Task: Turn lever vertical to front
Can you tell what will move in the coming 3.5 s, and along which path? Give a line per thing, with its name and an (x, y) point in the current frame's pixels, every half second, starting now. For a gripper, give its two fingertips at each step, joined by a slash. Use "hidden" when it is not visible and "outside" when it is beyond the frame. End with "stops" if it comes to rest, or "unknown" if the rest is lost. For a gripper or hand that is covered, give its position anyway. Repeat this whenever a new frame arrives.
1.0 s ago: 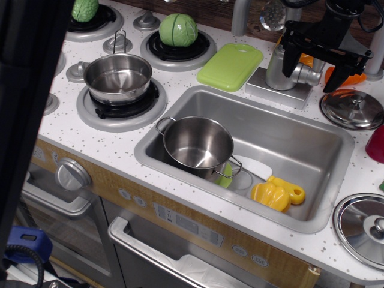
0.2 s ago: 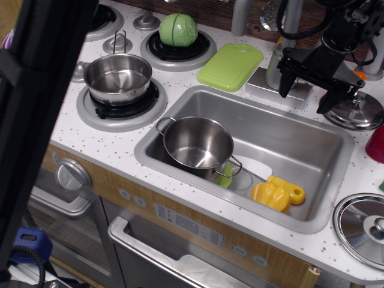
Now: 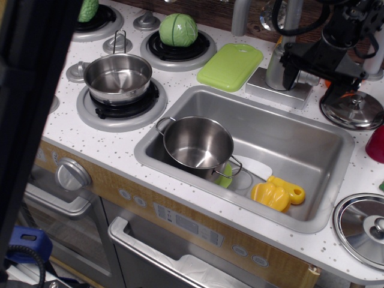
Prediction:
gray faucet lever: (319, 60) (319, 60) (319, 60) (318, 61) (314, 68) (312, 75) (311, 80) (307, 92)
black robot gripper: (287, 89)/(325, 104) (297, 65)/(336, 79) (304, 48)/(343, 61) (309, 53)/(333, 62) (304, 65)/(325, 73) (305, 74)/(324, 78) (301, 89)/(319, 92) (305, 100)/(313, 101)

